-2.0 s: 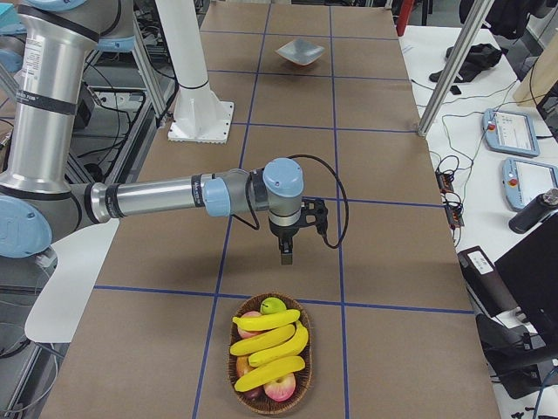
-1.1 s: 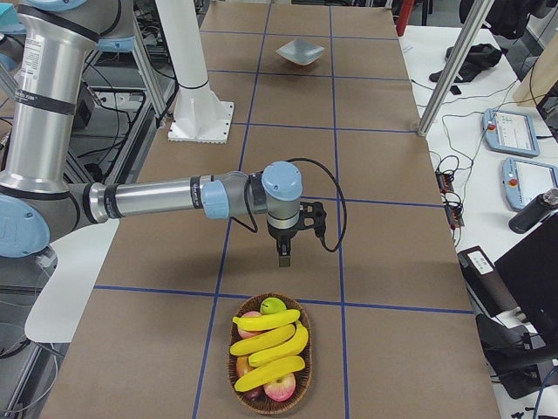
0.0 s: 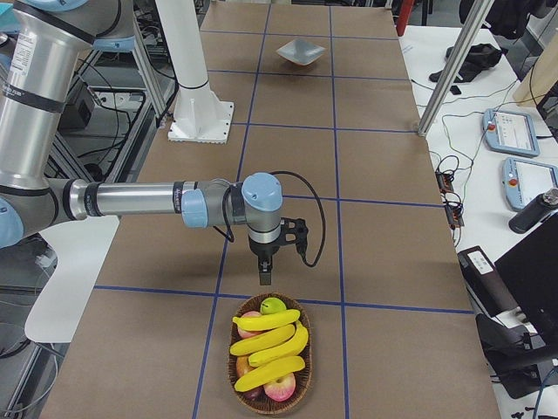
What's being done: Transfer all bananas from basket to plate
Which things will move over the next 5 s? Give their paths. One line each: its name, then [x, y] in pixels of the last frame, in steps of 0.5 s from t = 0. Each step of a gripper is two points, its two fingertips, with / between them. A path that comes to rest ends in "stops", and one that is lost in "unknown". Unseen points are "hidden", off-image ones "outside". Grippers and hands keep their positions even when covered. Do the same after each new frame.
yellow banana: [267, 321] [267, 321] [267, 321] [267, 321] [267, 321] [267, 321] [267, 321] [268, 320] [269, 318] [268, 309] [268, 299]
yellow banana: [269, 373] [269, 373] [269, 373] [269, 373] [269, 373] [269, 373] [269, 372] [270, 372] [271, 371] [275, 367] [279, 364]
robot's right gripper: [266, 253]/[267, 281] [258, 275]/[261, 303] [252, 291]/[255, 320] [250, 299]/[253, 329] [251, 306]/[254, 336] [251, 306]/[254, 335] [250, 307]/[253, 335] [249, 312]/[251, 334] [252, 315]/[254, 329] [259, 299]/[261, 313] [262, 291]/[263, 305]

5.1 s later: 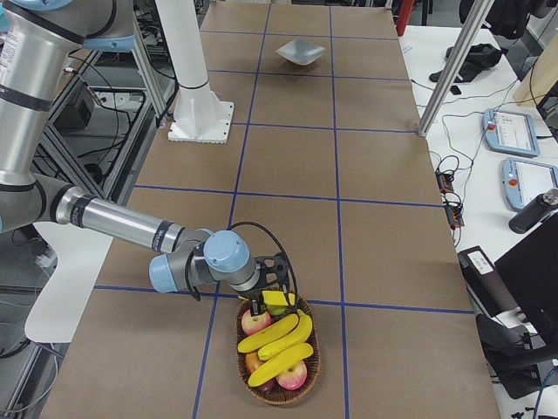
yellow banana: [268, 297] [275, 298] [299, 272] [324, 234] [340, 191] [333, 157] [326, 122] [321, 92] [320, 81] [319, 74] [320, 71]
robot's left gripper: outside outside outside outside [322, 4]/[323, 9] [326, 17]/[329, 21] [326, 43]/[336, 42] [328, 53]/[341, 48] [327, 59]/[344, 50] [324, 64]/[343, 52] [319, 67]/[338, 55]
robot's right gripper: [262, 292]/[263, 306] [267, 294]/[268, 308] [289, 271]/[290, 286] [320, 226]/[320, 240] [341, 178]/[339, 189] [339, 129]/[336, 140] [323, 102]/[318, 112] [314, 81]/[308, 91] [312, 70]/[306, 79] [311, 62]/[305, 71] [312, 58]/[306, 67]

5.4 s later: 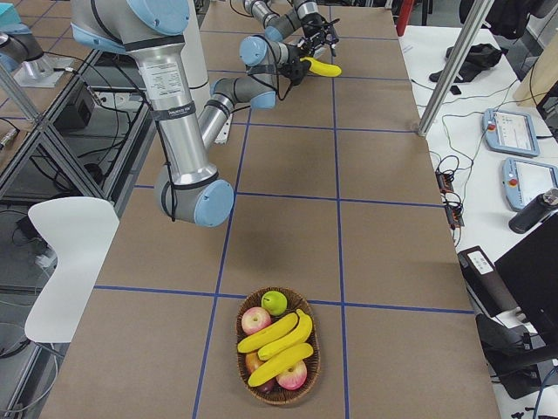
yellow banana: [320, 68] [319, 66] [318, 65] [317, 66] [316, 66] [313, 66] [308, 64] [306, 60] [305, 55] [304, 50] [304, 47]
robot's left gripper: [314, 70]/[333, 58] [311, 72]/[330, 59] [311, 73]/[330, 61] [310, 75]/[328, 64] [313, 76]/[324, 68] [314, 75]/[322, 70] [311, 74]/[319, 69] [304, 70]/[309, 66] [306, 64]/[308, 62] [306, 57]/[307, 58] [305, 49]/[304, 52]
robot's right gripper: [311, 56]/[305, 65] [309, 54]/[304, 63] [309, 54]/[303, 63] [308, 54]/[302, 63] [307, 54]/[302, 64] [309, 49]/[297, 69] [308, 54]/[295, 75] [310, 81]/[299, 104] [309, 115]/[303, 139] [316, 142]/[313, 166] [317, 162]/[316, 187]

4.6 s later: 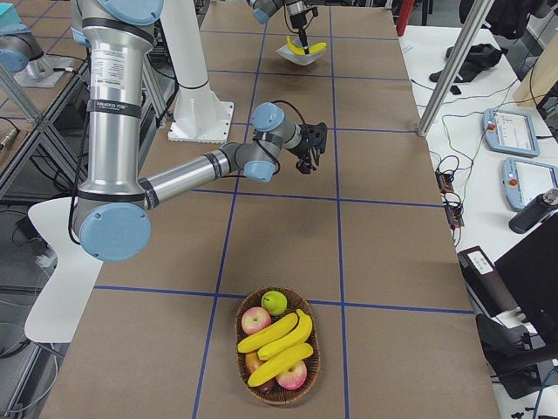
robot's left gripper: [306, 56]/[306, 57] [305, 49]/[304, 51] [305, 51]/[304, 54] [306, 53]/[306, 56] [306, 55]/[305, 58] [306, 53]/[305, 60] [308, 47]/[305, 54] [310, 30]/[306, 37] stops
robot's right gripper: [317, 145]/[314, 169] [317, 163]/[316, 188] [317, 165]/[316, 191] [318, 164]/[317, 189] [318, 165]/[317, 190] [318, 165]/[317, 191] [316, 174]/[316, 200] [307, 214]/[310, 241] [298, 269]/[304, 300] [292, 316]/[304, 348] [282, 336]/[295, 369]

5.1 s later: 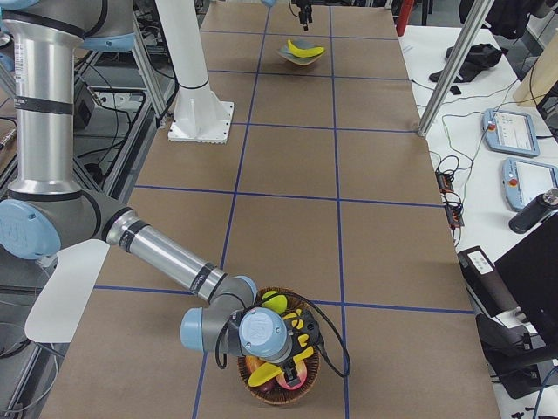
yellow banana: [280, 365] [280, 364] [282, 362] [291, 353] hidden hidden hidden hidden hidden [340, 118] [327, 95]
robot's left gripper: [309, 27]/[305, 34] [309, 27]/[305, 34] [309, 27]/[305, 34] [309, 27]/[305, 34] [310, 27]/[306, 34] [314, 30]/[313, 35] [321, 34]/[323, 37] [322, 38]/[324, 40] [323, 39]/[326, 40] [324, 47]/[330, 46] [317, 58]/[326, 53]
robot's right gripper: [280, 339]/[293, 372] [277, 345]/[288, 375] [282, 351]/[288, 366] [292, 344]/[298, 360] [305, 324]/[310, 340] [323, 270]/[325, 286] [331, 206]/[331, 221] [345, 172]/[343, 185] [350, 141]/[346, 153] [335, 110]/[331, 121] [322, 86]/[319, 97]

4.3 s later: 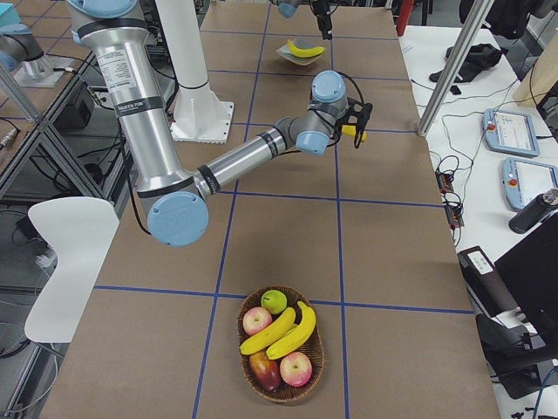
yellow banana: [345, 128] [333, 105] [320, 82] [313, 71] [308, 65] [307, 59] [305, 53] [302, 51] stops
robot's left gripper: [324, 42]/[328, 42] [321, 53]/[329, 50] [312, 61]/[323, 54] [307, 63]/[317, 54] [304, 60]/[316, 50] stops
robot's right gripper: [344, 123]/[340, 134] [326, 96]/[322, 107] [319, 77]/[316, 88] [314, 65]/[310, 75] [311, 60]/[307, 70] [311, 55]/[307, 65] [308, 49]/[306, 58] [305, 47]/[302, 56] stops

